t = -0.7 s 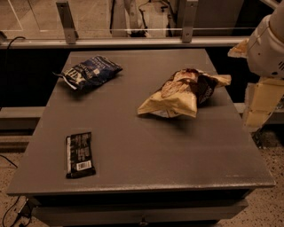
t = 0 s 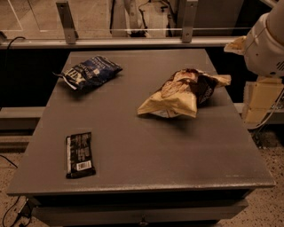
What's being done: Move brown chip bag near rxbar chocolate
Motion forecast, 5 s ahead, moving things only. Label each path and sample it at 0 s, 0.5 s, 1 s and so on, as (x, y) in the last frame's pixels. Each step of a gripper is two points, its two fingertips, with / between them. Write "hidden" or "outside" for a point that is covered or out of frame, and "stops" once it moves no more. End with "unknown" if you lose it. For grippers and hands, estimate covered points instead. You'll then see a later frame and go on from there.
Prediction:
brown chip bag: (184, 94) (184, 94) (184, 94) (184, 94) (183, 94) (184, 94) (191, 82) (194, 67) (189, 55) (165, 61) (143, 73)
robot gripper with yellow fingers: (225, 50)/(248, 127) (211, 43)/(239, 112) (199, 45)/(226, 107) (188, 51)/(213, 106) (186, 65)/(203, 99) (187, 75)/(199, 91) (194, 63)/(206, 79) (198, 48)/(209, 65) (194, 36)/(203, 53) (171, 41)/(179, 58) (150, 52)/(157, 69)

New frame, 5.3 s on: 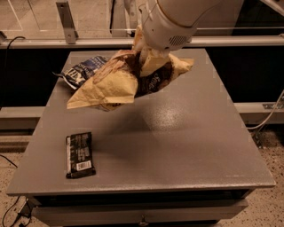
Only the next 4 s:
brown chip bag: (129, 80) (122, 89) (117, 95) (112, 99) (107, 101) (109, 110) (111, 117) stops
robot gripper with yellow fingers: (135, 59)/(142, 75) (127, 70)/(133, 86) (121, 76)/(126, 92) (116, 81)/(122, 97) (112, 83)/(117, 100) (111, 77)/(118, 103) (110, 59)/(122, 116) (117, 44)/(130, 123) (135, 35)/(144, 115)

